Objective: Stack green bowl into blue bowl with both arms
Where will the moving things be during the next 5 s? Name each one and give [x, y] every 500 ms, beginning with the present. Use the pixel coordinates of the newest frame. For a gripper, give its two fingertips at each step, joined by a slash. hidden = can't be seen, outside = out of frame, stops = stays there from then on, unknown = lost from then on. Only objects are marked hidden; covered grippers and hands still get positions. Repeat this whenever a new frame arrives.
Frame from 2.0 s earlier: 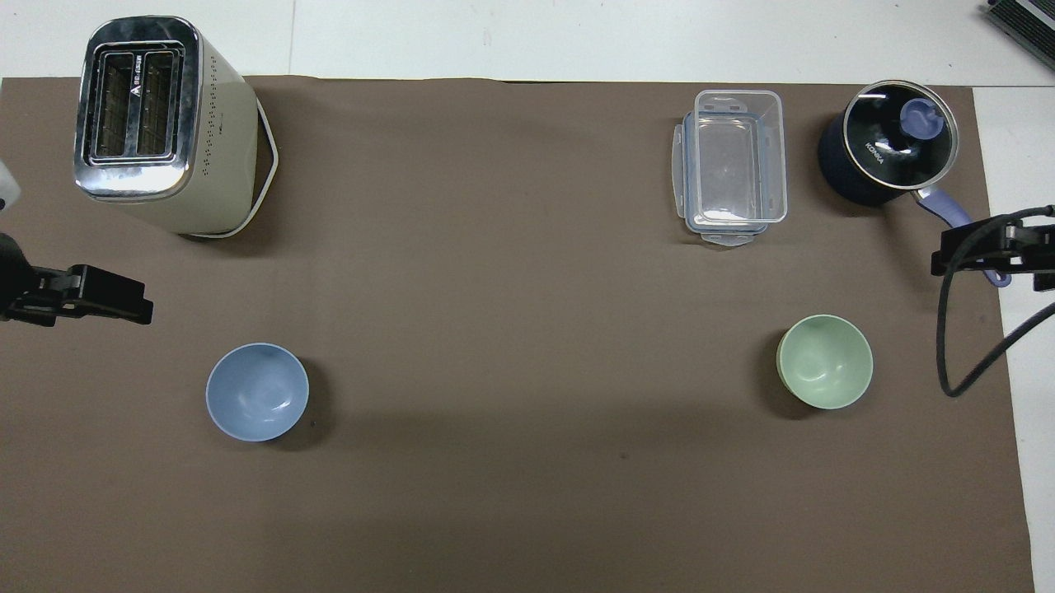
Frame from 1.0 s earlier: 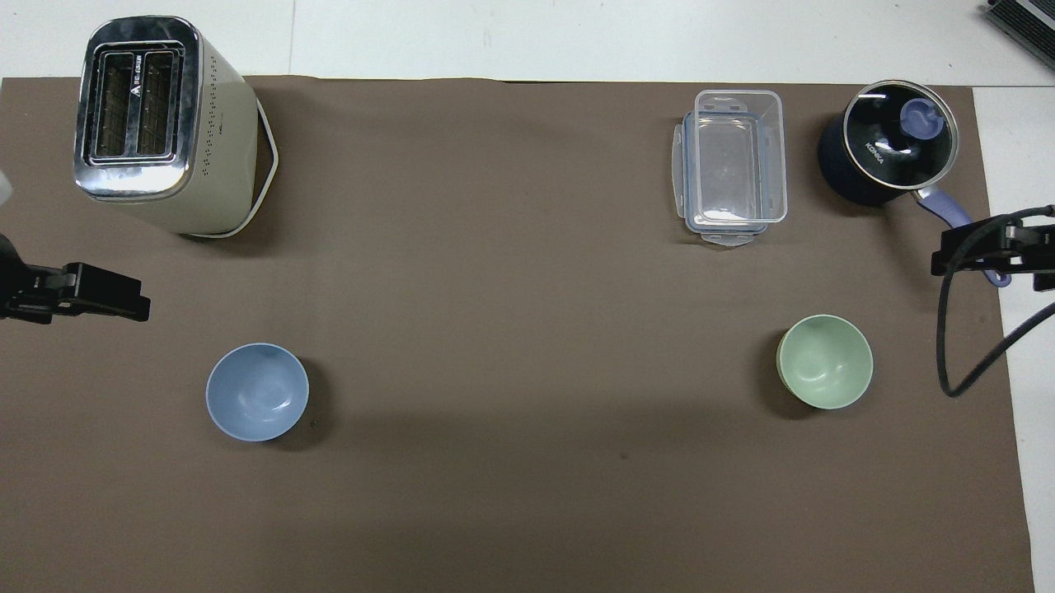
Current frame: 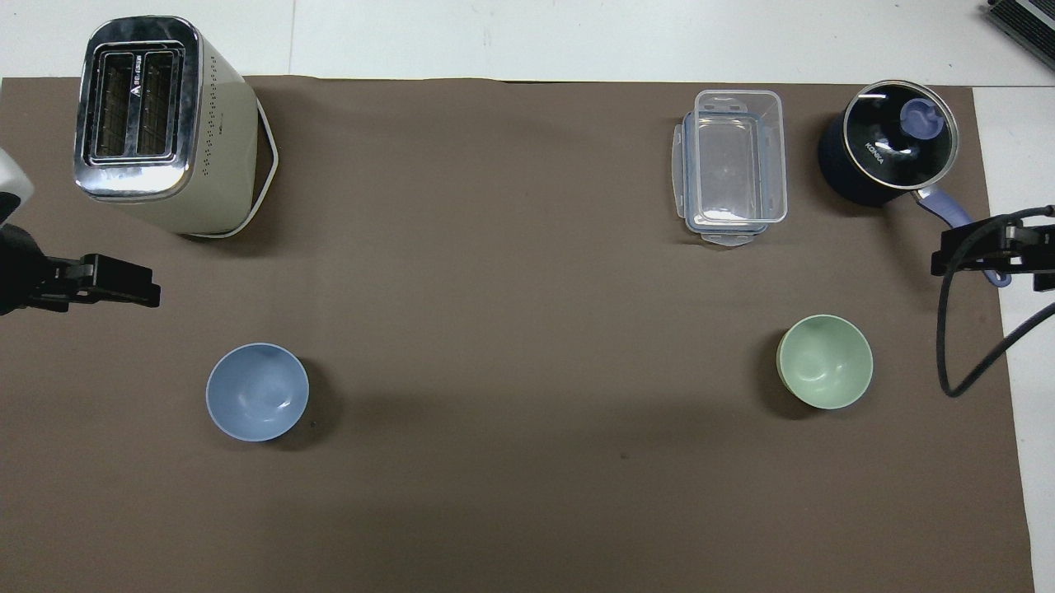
blue bowl: [257, 392] [257, 392] [257, 392] [257, 392] [253, 392] [243, 385] [281, 368] [420, 377] [500, 403] stops
robot's left gripper: [149, 295]/[63, 301] [125, 315]/[47, 312] [132, 366]/[67, 353] [183, 382]/[128, 373] [212, 388]/[188, 385] [196, 380]/[194, 380] [229, 361]/[227, 361] [383, 372]/[381, 372] [462, 393]/[445, 393] [391, 322]/[330, 334] [256, 292]/[186, 297]

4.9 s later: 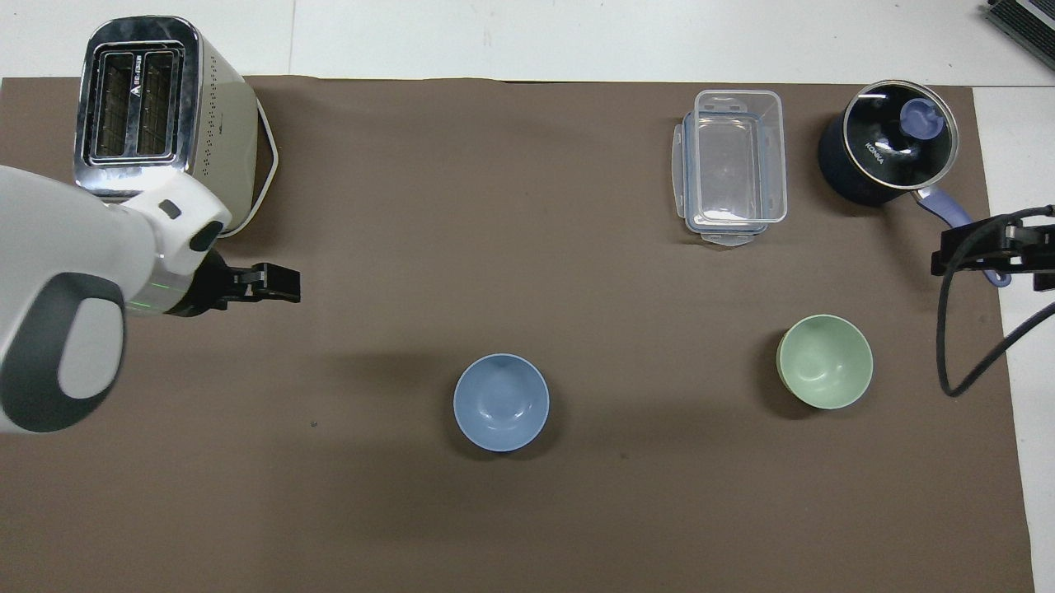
robot's left gripper: [293, 291]/[226, 300] [143, 282]/[58, 281] [109, 285]/[15, 284] [101, 285]/[6, 284] stops
robot's right gripper: [1037, 279]/[940, 264] [1037, 279]/[940, 264] [1037, 279]/[940, 264] [1037, 279]/[940, 264] [1037, 279]/[940, 264] [1037, 279]/[940, 264] [1037, 263]/[942, 248] [971, 270]/[888, 264] [917, 297]/[849, 298] [892, 325]/[831, 325] [881, 347]/[825, 352]

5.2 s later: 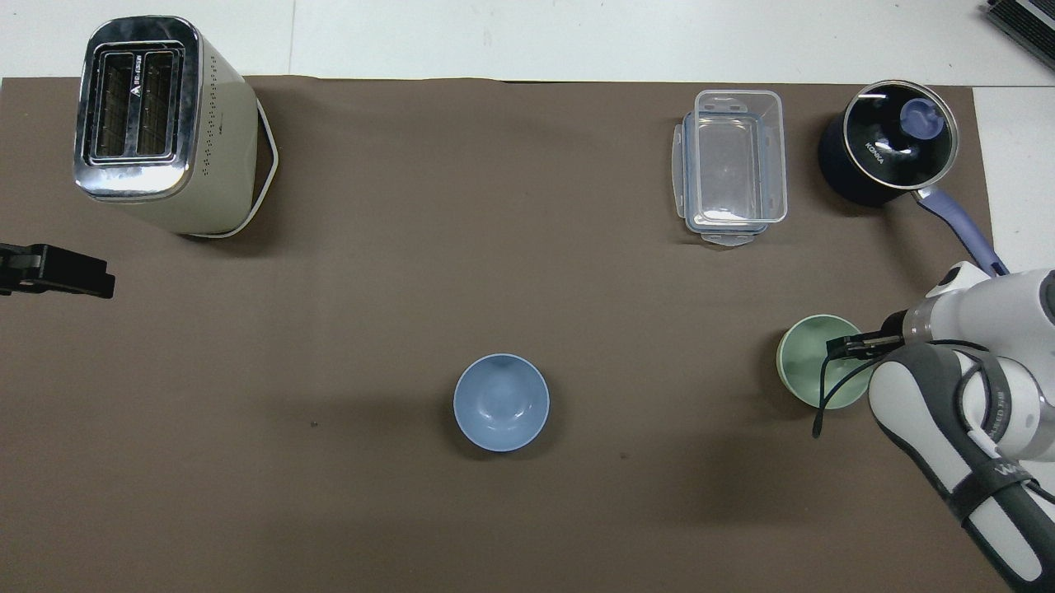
green bowl: [824, 361] [818, 359] [741, 364] [596, 372] [519, 388] [501, 398] stops
robot's right gripper: [875, 348]/[831, 352] [862, 355]/[860, 355] [785, 354]/[782, 355] [647, 361]/[644, 362] [567, 380]/[565, 380] [549, 393]/[547, 393] [572, 380]/[530, 383] [718, 336]/[649, 326] [878, 293]/[804, 277] [960, 239]/[873, 224] [1005, 244]/[910, 227]

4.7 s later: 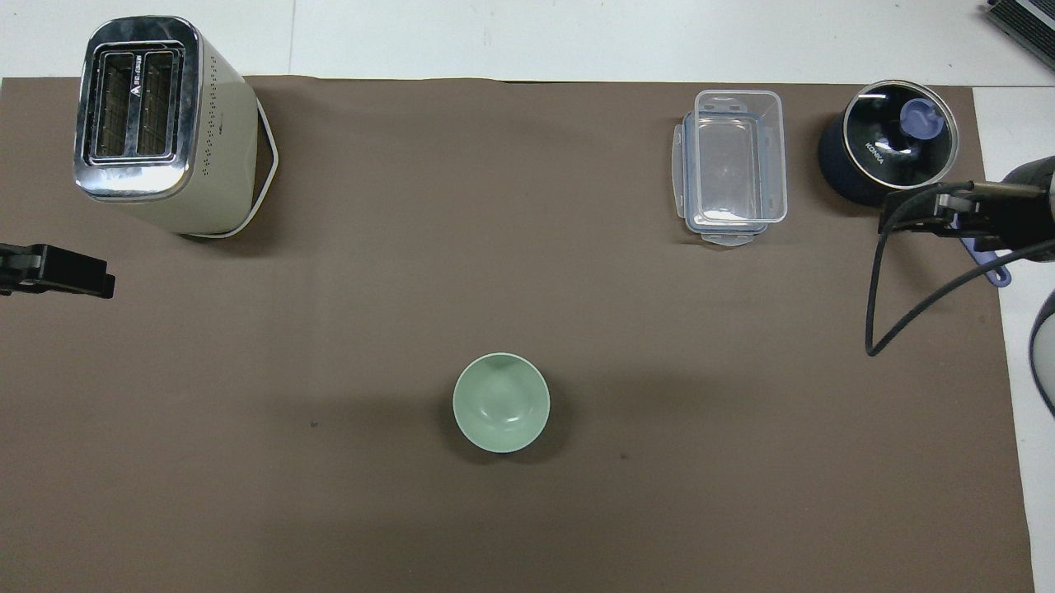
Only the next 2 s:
robot's right gripper: [977, 239]/[887, 223] [1003, 248]/[909, 231] [991, 265]/[898, 248] [989, 276]/[896, 259] [985, 277]/[893, 264]

